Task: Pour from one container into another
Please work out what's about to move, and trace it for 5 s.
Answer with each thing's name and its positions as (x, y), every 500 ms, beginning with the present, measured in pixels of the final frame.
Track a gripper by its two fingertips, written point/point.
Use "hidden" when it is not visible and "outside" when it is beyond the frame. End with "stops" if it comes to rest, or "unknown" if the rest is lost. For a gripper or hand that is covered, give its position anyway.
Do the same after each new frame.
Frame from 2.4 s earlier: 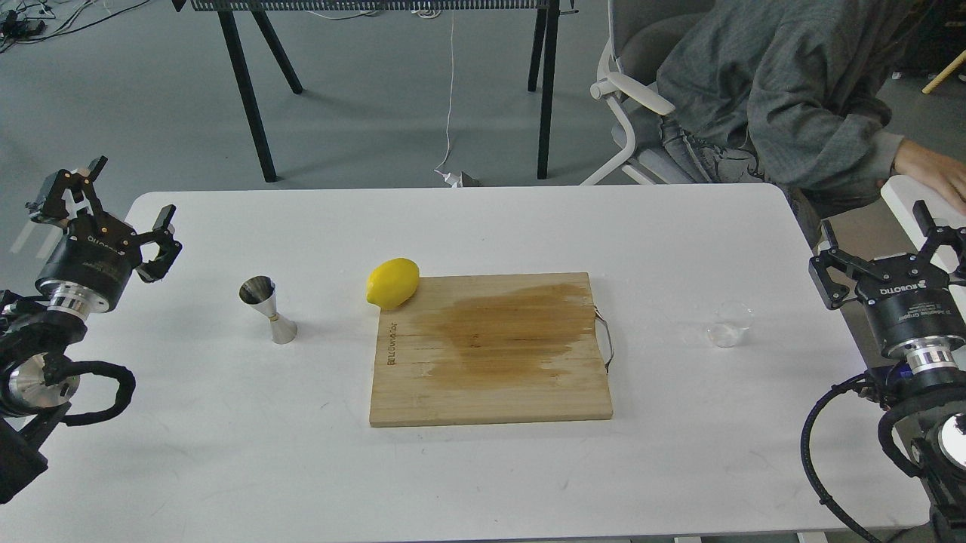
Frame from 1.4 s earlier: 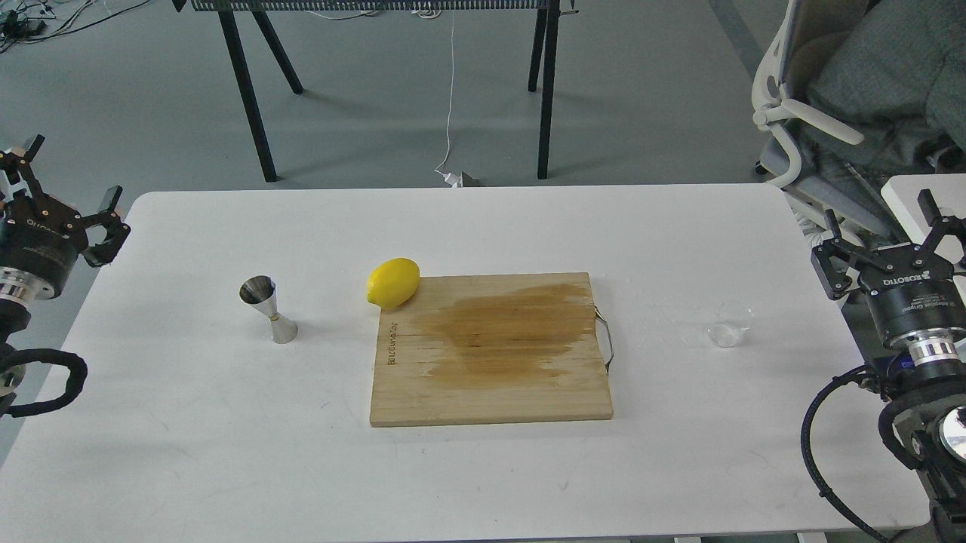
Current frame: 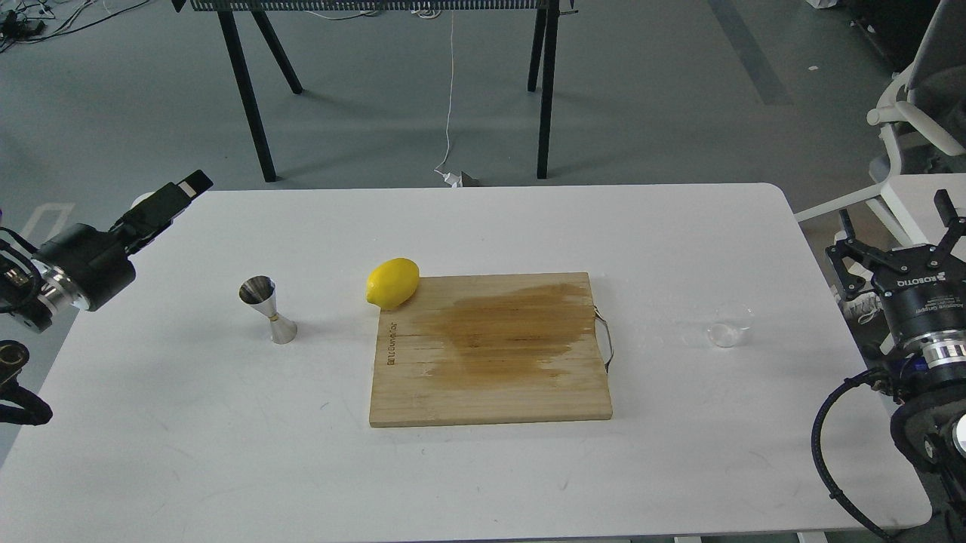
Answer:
robot's left gripper: (206, 184)/(179, 205) (200, 243)/(161, 252) (258, 321)/(217, 323) (266, 330)/(224, 334) (299, 322)/(257, 323) (299, 320)/(256, 321) (303, 314)/(259, 314) (308, 307)/(263, 307) (313, 301)/(270, 301) (309, 296)/(275, 297) (303, 299)/(281, 299)

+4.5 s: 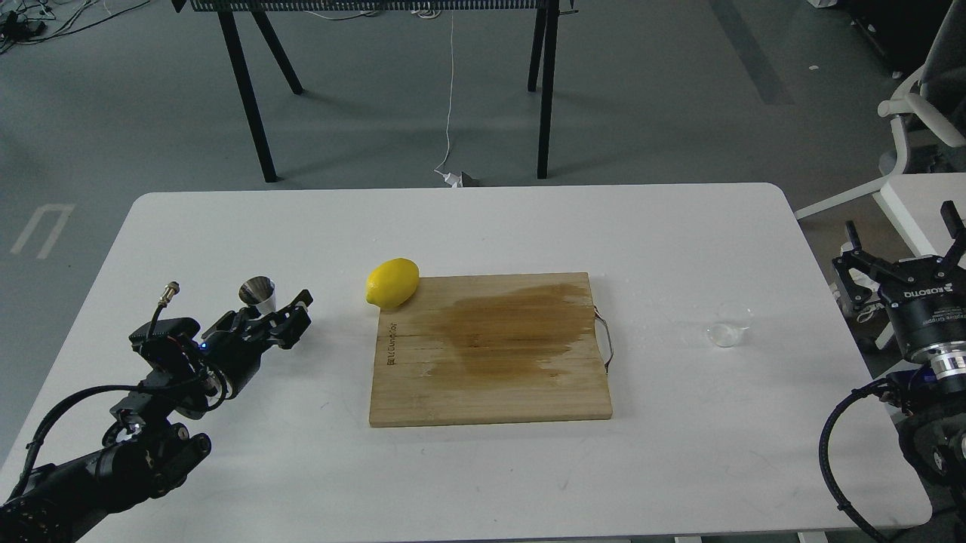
steel jigger: (269, 309) (269, 309) (270, 308) (271, 286) (329, 219) (463, 218) (501, 258) (486, 288) (487, 310) (485, 319) (485, 322)
robot's left gripper: (308, 296)/(276, 297) (302, 299)/(281, 299) (296, 299)/(285, 299) (300, 291)/(293, 291) (339, 203)/(334, 203) (504, 195)/(498, 194) (524, 256)/(518, 253) (513, 279)/(507, 275) (517, 313)/(509, 308) (517, 315)/(505, 307) (517, 314)/(502, 305)
robot's right gripper: (947, 205)/(857, 221) (946, 205)/(856, 222) (946, 206)/(856, 223) (946, 210)/(856, 227) (944, 211)/(854, 227) (939, 218)/(852, 235) (940, 220)/(853, 238) stops

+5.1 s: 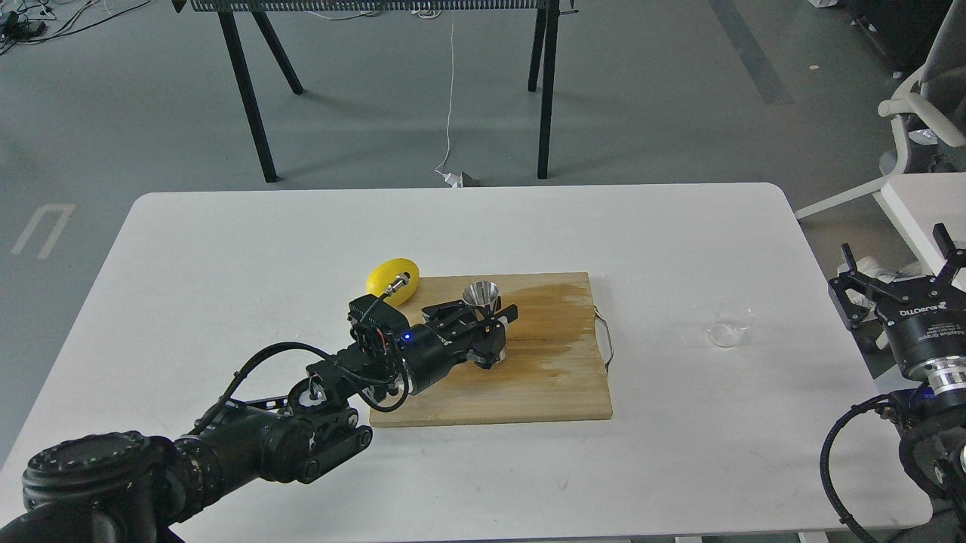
robot's left gripper: (517, 314)/(502, 305) (520, 317)/(495, 302) (524, 328)/(487, 304) (526, 332)/(488, 309) (541, 333)/(502, 309) (541, 331)/(503, 307) (531, 337)/(493, 314) (513, 340)/(475, 317) (503, 349)/(465, 326) (478, 357)/(441, 335) (429, 336)/(396, 326)

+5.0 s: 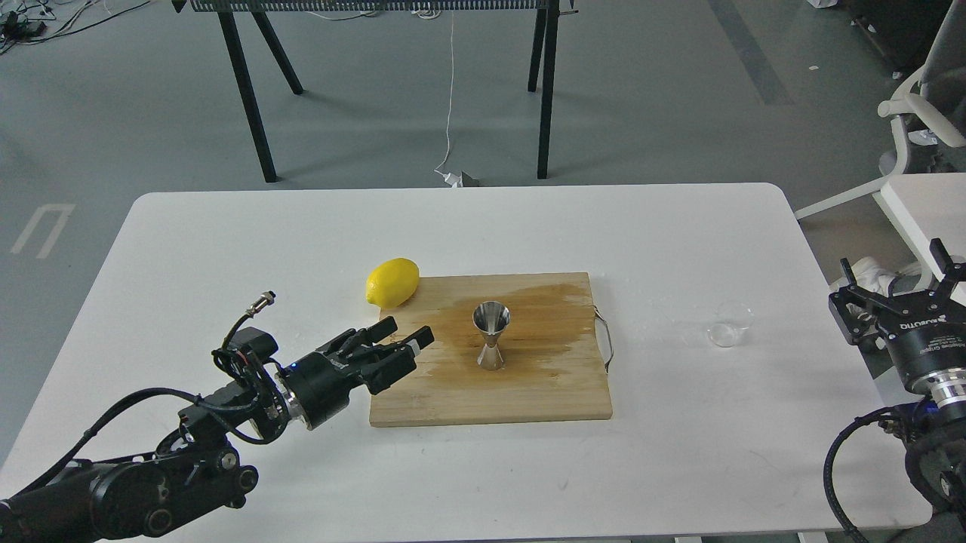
small clear glass cup: (729, 326) (729, 326) (729, 326) (729, 326) (729, 326) (729, 326) (729, 326) (729, 326) (731, 323) (732, 321) (699, 295)
robot's left gripper: (431, 336)/(397, 325) (397, 306)/(382, 336) (258, 164)/(287, 217) (230, 160)/(268, 213) (231, 164)/(268, 217) (229, 167)/(266, 220) (228, 172)/(263, 224) stops
robot's right gripper: (936, 242)/(851, 259) (936, 297)/(855, 315) (868, 320)/(800, 340) (800, 321)/(741, 343) (772, 324)/(716, 343) (765, 326)/(710, 343) (765, 318)/(711, 333) (755, 315)/(711, 327) (746, 315)/(714, 325) (741, 316)/(716, 323) (717, 291)/(693, 301)

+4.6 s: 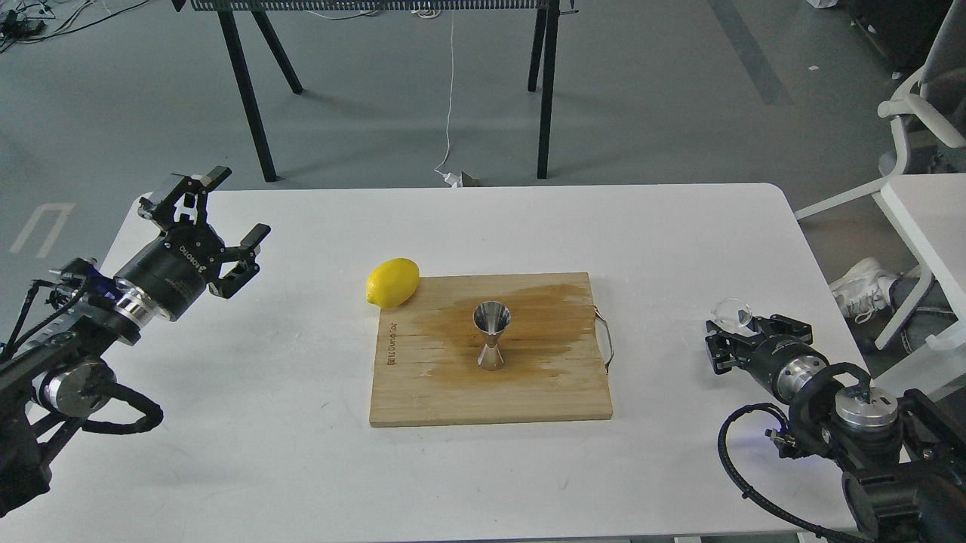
small clear glass cup: (730, 320) (686, 284) (636, 252) (568, 249) (509, 252) (499, 265) (488, 278) (481, 288) stops
robot's right gripper: (741, 315)/(716, 323) (708, 272)/(685, 285) (633, 234)/(614, 257) (541, 223)/(533, 252) (506, 224)/(507, 253) (494, 249)/(502, 274) (479, 249)/(492, 271) (465, 258)/(481, 277) stops

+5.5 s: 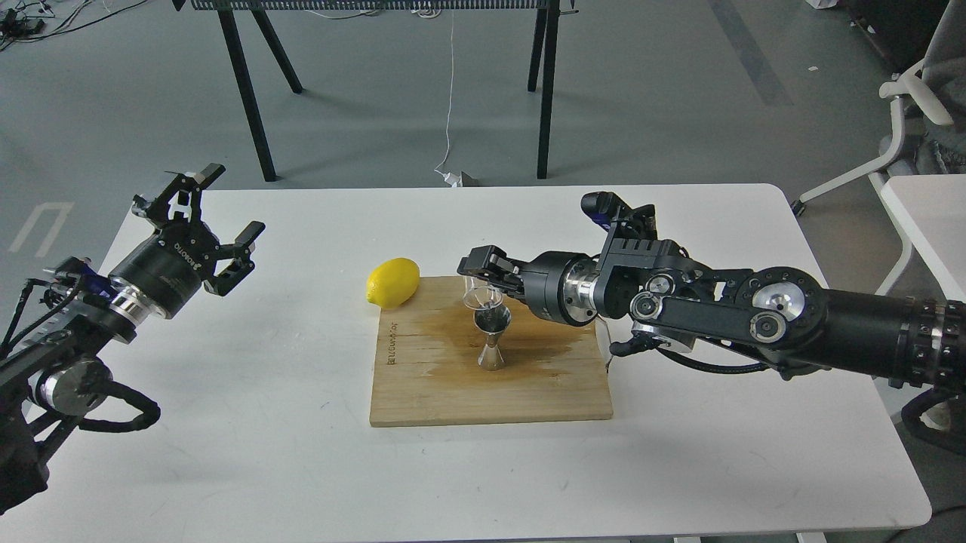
small clear glass cup: (481, 291) (483, 291) (483, 299) (483, 264) (594, 233) (717, 231) (757, 316) (747, 324) (740, 320) stops
robot's right gripper: (464, 266)/(485, 279) (464, 266)/(485, 276) (460, 277)/(483, 284) (467, 240)/(485, 258) (573, 181)/(563, 211) (742, 219)/(714, 231) (768, 313)/(742, 318) (758, 317)/(731, 321) (754, 317)/(722, 322) (761, 315)/(715, 322) (768, 315)/(711, 324)

